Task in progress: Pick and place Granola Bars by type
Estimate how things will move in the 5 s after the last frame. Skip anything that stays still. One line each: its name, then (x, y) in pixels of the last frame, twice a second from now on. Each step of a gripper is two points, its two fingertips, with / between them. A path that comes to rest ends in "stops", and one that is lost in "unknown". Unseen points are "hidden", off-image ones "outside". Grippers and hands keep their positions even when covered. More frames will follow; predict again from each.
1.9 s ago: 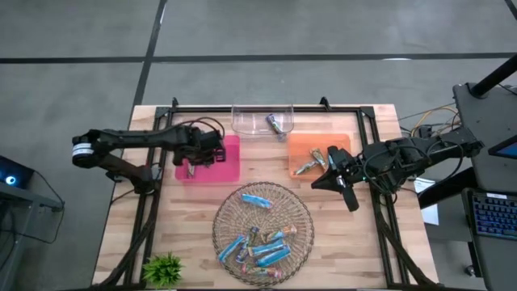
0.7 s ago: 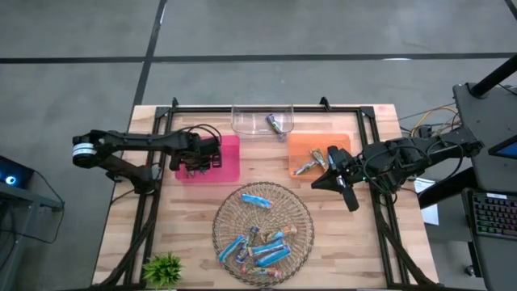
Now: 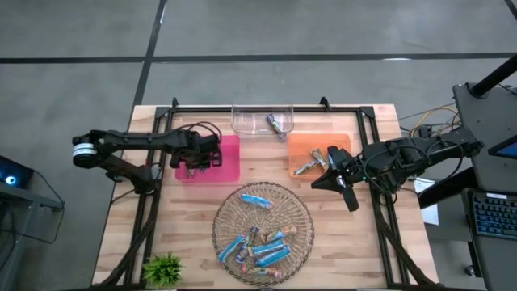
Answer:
robot's left gripper: (202, 165)/(206, 165) (200, 166)/(210, 166) (200, 167)/(210, 167) (202, 168)/(208, 168) (206, 169)/(206, 169) (225, 156)/(225, 156) (237, 151)/(237, 152) (242, 180)/(242, 180) (239, 190)/(239, 190) stops
robot's right gripper: (311, 186)/(311, 186) (311, 186)/(311, 186) (311, 186)/(311, 186) (311, 186)/(311, 186) (311, 185)/(311, 185) (311, 185)/(311, 185) (311, 185)/(311, 185) (311, 185)/(311, 185) (311, 186)/(311, 186) (311, 200)/(311, 200) (309, 209)/(309, 209)

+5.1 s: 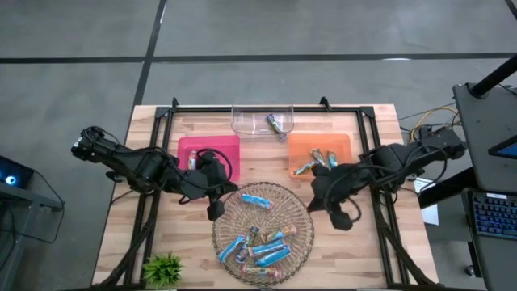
robot's left gripper: (237, 188)/(237, 188) (237, 188)/(237, 188) (237, 188)/(237, 188) (237, 188)/(237, 188) (237, 188)/(237, 188) (234, 187)/(234, 187) (226, 184)/(226, 184) stops
robot's right gripper: (308, 211)/(308, 211) (302, 222)/(302, 222) (302, 225)/(302, 223) (301, 231)/(297, 219) (298, 236)/(292, 221) (295, 238)/(289, 224) (291, 239)/(286, 226) stops

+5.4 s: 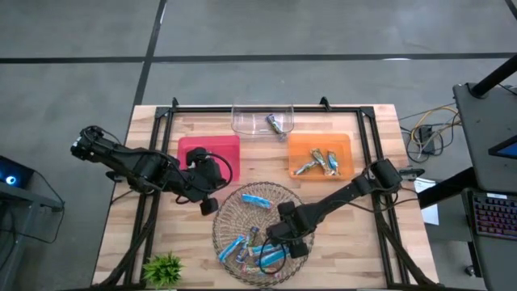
orange and blue granola bar: hidden hidden hidden hidden (282, 200) (294, 180) (305, 159) (310, 150) (309, 149) (302, 148) (297, 152)
robot's right gripper: (288, 238)/(286, 228) (288, 235)/(287, 231) (290, 232)/(289, 229) (285, 230)/(285, 226) (285, 208)/(285, 205) (292, 182)/(293, 180) (309, 166)/(310, 164) (312, 166)/(314, 165) (308, 158)/(310, 157) (299, 158)/(301, 158) (295, 161)/(297, 161)

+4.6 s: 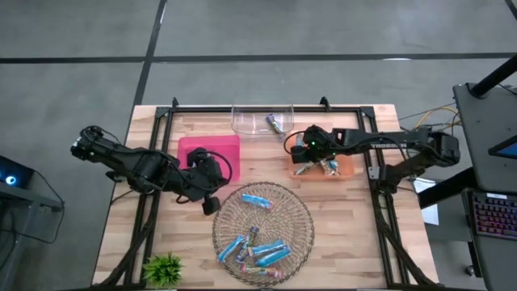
orange and blue granola bar: (301, 148) (296, 153) (294, 156) stops
robot's left gripper: (227, 182)/(227, 182) (227, 182)/(227, 182) (227, 182)/(227, 182) (227, 182)/(227, 182) (227, 182)/(227, 182) (227, 182)/(227, 182) (227, 182)/(227, 182) (229, 182)/(229, 182) (236, 183)/(236, 183) (249, 185)/(249, 185) (254, 172)/(254, 172)
robot's right gripper: (298, 158)/(300, 158) (294, 162)/(297, 162) (292, 161)/(296, 161) (291, 162)/(297, 161) (293, 162)/(294, 162) (291, 164)/(291, 164) (297, 166)/(297, 166) (307, 187)/(307, 187) (319, 205)/(319, 205) (325, 196)/(325, 196) (330, 187)/(330, 186)

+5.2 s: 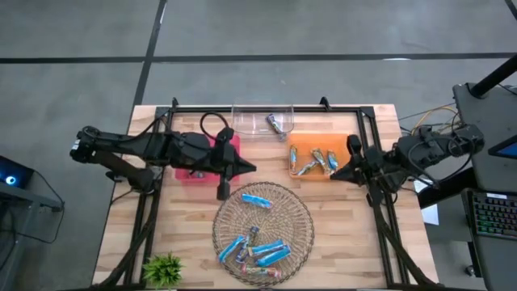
robot's left gripper: (256, 169)/(256, 169) (256, 165)/(256, 165) (254, 154)/(254, 154) (256, 158)/(257, 159) (258, 155)/(260, 168) (250, 179)/(251, 194) (245, 207)/(244, 222) (238, 229)/(238, 244) (229, 238)/(236, 250) (224, 246)/(232, 257) (225, 249)/(233, 259)
robot's right gripper: (330, 178)/(330, 178) (328, 170)/(328, 170) (328, 170)/(328, 170) (327, 170)/(327, 170) (326, 168)/(326, 168) (326, 167)/(326, 167) (326, 168)/(326, 168) (326, 168)/(326, 168) (327, 170)/(327, 170) (327, 170)/(327, 170) (323, 172)/(323, 172)

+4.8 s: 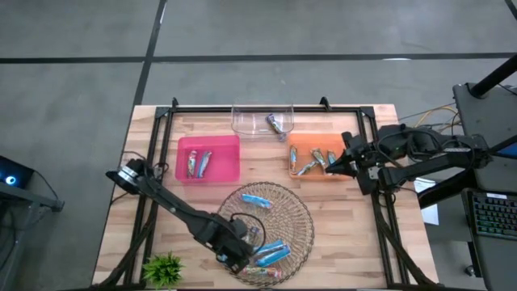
robot's left gripper: (225, 248)/(233, 258) (225, 248)/(233, 258) (223, 246)/(231, 256) (223, 247)/(231, 257) (222, 247)/(229, 257) (224, 252)/(226, 256) (225, 253)/(226, 255) (223, 246)/(225, 249) (222, 218)/(223, 220) (226, 191)/(228, 193) (226, 179)/(228, 181)

